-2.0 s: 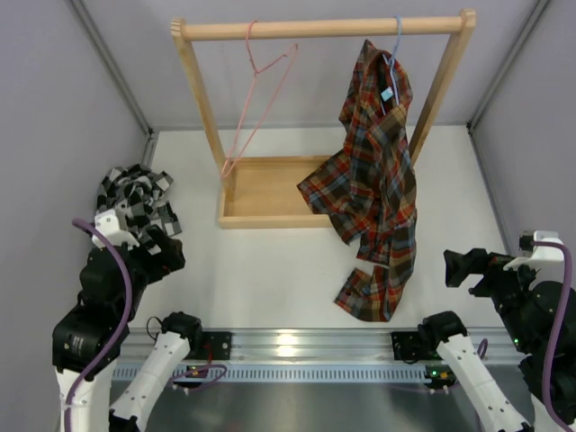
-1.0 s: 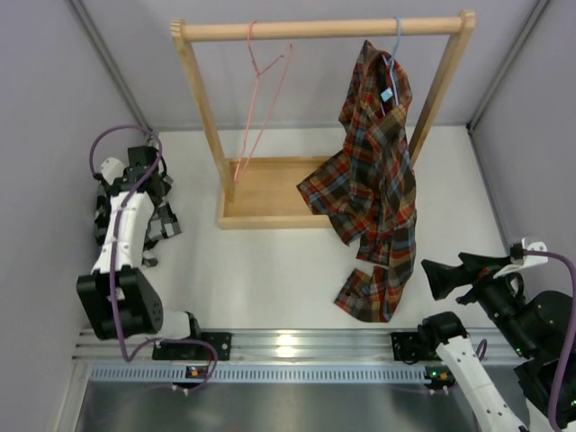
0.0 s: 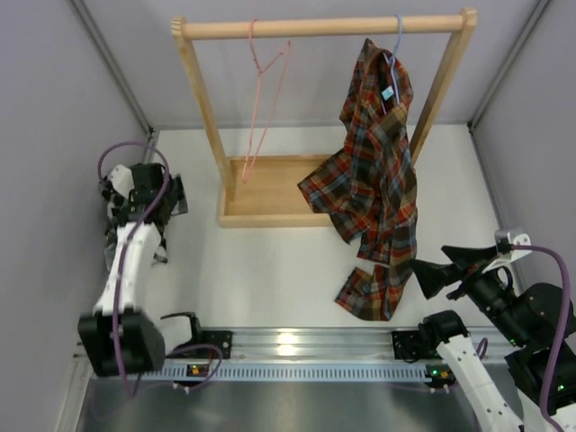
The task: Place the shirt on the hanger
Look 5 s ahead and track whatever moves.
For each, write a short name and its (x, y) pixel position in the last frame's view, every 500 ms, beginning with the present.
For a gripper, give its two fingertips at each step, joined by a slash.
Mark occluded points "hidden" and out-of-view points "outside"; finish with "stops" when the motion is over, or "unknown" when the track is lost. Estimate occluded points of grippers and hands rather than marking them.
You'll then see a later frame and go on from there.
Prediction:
black and white checkered shirt: (140, 216) (188, 243) (204, 253) (212, 268) (216, 274) (216, 274) (216, 274) (235, 253) (253, 271) stops
robot's left gripper: (165, 204)/(165, 204) (247, 260)/(247, 260) (259, 292)/(259, 292) (281, 310)/(309, 318) (190, 244)/(221, 226) (199, 234)/(229, 221) (219, 232)/(221, 231) (251, 183)/(251, 183) (235, 274)/(235, 274) (216, 280)/(216, 280) (199, 263)/(199, 263)
robot's right gripper: (410, 258)/(440, 246) (394, 255)/(419, 236) (357, 230)/(373, 210) (312, 250)/(334, 229) (324, 238)/(349, 218) (319, 246)/(342, 225) (313, 250)/(333, 228) (329, 241)/(353, 222) (315, 252)/(337, 232) (285, 264)/(303, 249) (284, 249)/(284, 249)

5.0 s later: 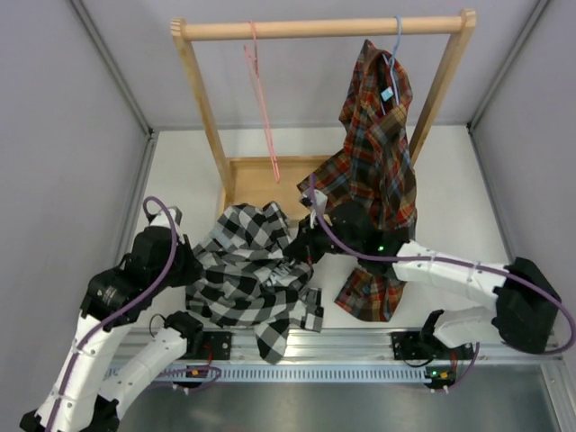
black and white checkered shirt: (255, 274) (262, 241) (273, 272) (277, 284) (280, 283) stops
robot's left gripper: (201, 266)/(201, 266) (226, 159)/(226, 159) (217, 208)/(217, 208) (174, 235)/(205, 220) (202, 250)/(229, 242) (212, 247)/(239, 239) (224, 250)/(254, 248) (234, 249)/(266, 248) (243, 233)/(264, 230) (243, 246)/(259, 242) (260, 240)/(269, 238)
robot's right gripper: (283, 252)/(283, 252) (314, 215)/(314, 215) (283, 221)/(283, 220) (270, 235)/(271, 235) (255, 245)/(279, 238) (300, 232)/(318, 227) (301, 254)/(308, 251) (306, 251)/(306, 250) (310, 240)/(310, 240) (321, 244)/(321, 244) (319, 244)/(319, 244)

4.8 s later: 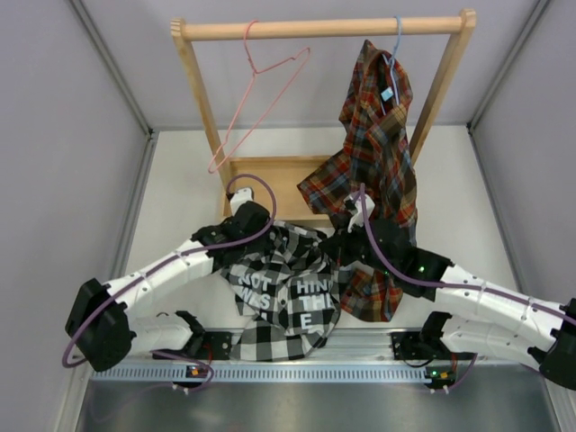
pink wire hanger: (258, 99) (258, 99) (258, 99) (260, 99) (264, 97) (270, 91) (278, 89) (285, 93) (286, 92) (289, 94) (327, 174)
robot's left gripper: (259, 241)/(268, 238) (264, 238)/(264, 238) (247, 233)/(247, 233) (235, 249)/(235, 249) (228, 261)/(228, 261) (228, 262)/(228, 262) (227, 263)/(227, 263) (228, 263)/(228, 263) (228, 263)/(228, 263) (228, 262)/(228, 262) (230, 236)/(230, 236)
robot's right gripper: (319, 244)/(319, 244) (317, 243)/(317, 243) (307, 244)/(314, 239) (275, 189)/(304, 177) (216, 131)/(254, 128) (248, 141)/(269, 137) (277, 132)/(283, 130) (283, 129)/(283, 129) (294, 124)/(294, 124) (302, 119)/(302, 119) (344, 205)/(344, 205)

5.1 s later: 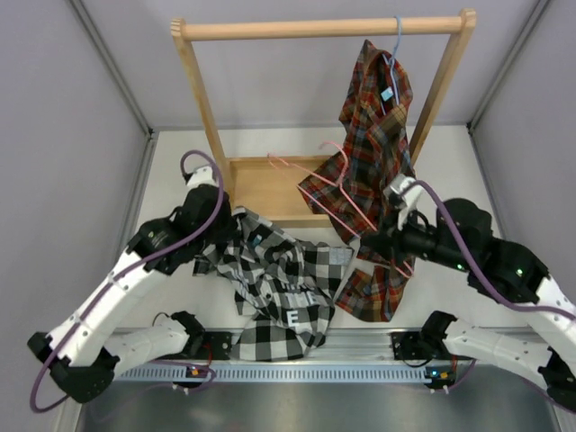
black and white checkered shirt: (276, 283) (273, 278) (274, 280) (273, 278) (271, 276) (272, 278) (273, 280) (274, 282) (267, 278) (260, 270) (259, 270)
pink wire hanger: (341, 205) (345, 256) (317, 249) (314, 244) (312, 240) (303, 241) (297, 239) (290, 244) (276, 238) (270, 230) (275, 234)
robot's left gripper: (234, 224)/(234, 224) (248, 215)/(248, 215) (269, 230)/(269, 230) (271, 233)/(271, 233) (269, 216)/(269, 216) (277, 228)/(277, 228) (279, 232)/(279, 232) (275, 234)/(275, 234) (265, 234)/(265, 234) (258, 214)/(261, 215) (229, 192)/(263, 215)
robot's right gripper: (359, 238)/(359, 238) (370, 287)/(370, 287) (341, 275)/(341, 275) (330, 271)/(330, 271) (333, 267)/(333, 267) (326, 267)/(326, 267) (317, 264)/(318, 264) (313, 273)/(313, 273) (292, 267)/(292, 267) (287, 262)/(287, 262) (292, 265)/(292, 265)

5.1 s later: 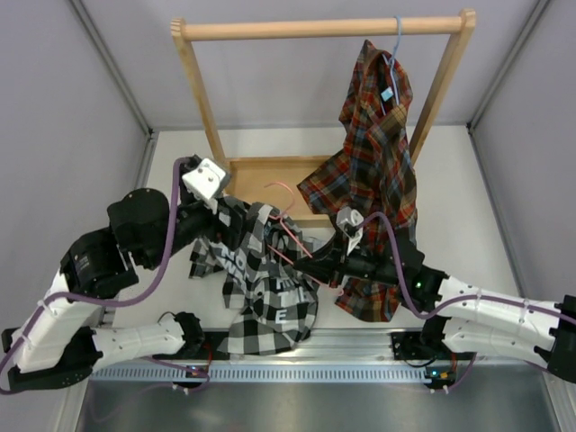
black and white checkered shirt: (258, 270) (259, 268) (264, 276) (268, 288) (267, 290) (263, 290) (260, 289) (261, 289) (258, 287) stops
pink wire hanger: (277, 236) (286, 240) (289, 252) (290, 267) (289, 278) (282, 275) (276, 259) (277, 251) (267, 247) (263, 240) (262, 241)
robot's left gripper: (225, 185)/(258, 213) (251, 197)/(266, 239) (267, 205)/(274, 236) (284, 236)/(284, 258) (286, 265)/(285, 277) (283, 273)/(283, 275) (264, 251)/(264, 253) (270, 246)/(271, 248) (263, 238)/(264, 240) (255, 229)/(256, 231) (257, 230)/(259, 232)
robot's right gripper: (293, 264)/(293, 264) (300, 265)/(300, 265) (306, 275)/(306, 274) (312, 288)/(312, 287) (318, 296)/(318, 296) (319, 300)/(318, 292) (341, 279)/(354, 256) (311, 275)/(322, 266) (299, 274)/(302, 270) (311, 272)/(317, 263) (308, 274)/(313, 268)

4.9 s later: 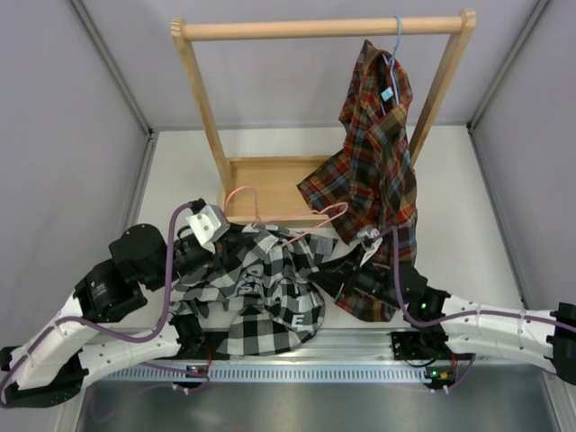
black and white checkered shirt: (257, 284) (257, 284) (255, 284) (267, 284) (272, 281) (274, 272) (273, 250) (271, 249) (275, 273) (288, 293) (290, 295)
pink wire hanger: (262, 240) (261, 242) (254, 244) (261, 252) (260, 251) (264, 235) (263, 204) (263, 210) (276, 250) (297, 294) (297, 295)
robot's left gripper: (257, 229)/(258, 231) (258, 230)/(259, 233) (249, 232)/(250, 234) (254, 244)/(255, 246) (250, 245)/(252, 247) (257, 232)/(258, 234) (240, 182)/(243, 184) (263, 203)/(265, 205) (275, 239)/(276, 241) (298, 285)/(298, 287) (298, 281)/(296, 294)
robot's right gripper: (309, 273)/(315, 266) (305, 270)/(307, 267) (318, 253)/(318, 253) (347, 217)/(347, 217) (343, 203)/(344, 203) (318, 209)/(318, 209) (290, 226)/(290, 226) (293, 254)/(297, 248) (350, 278)/(357, 256) (299, 275)/(301, 258) (298, 271)/(298, 271)

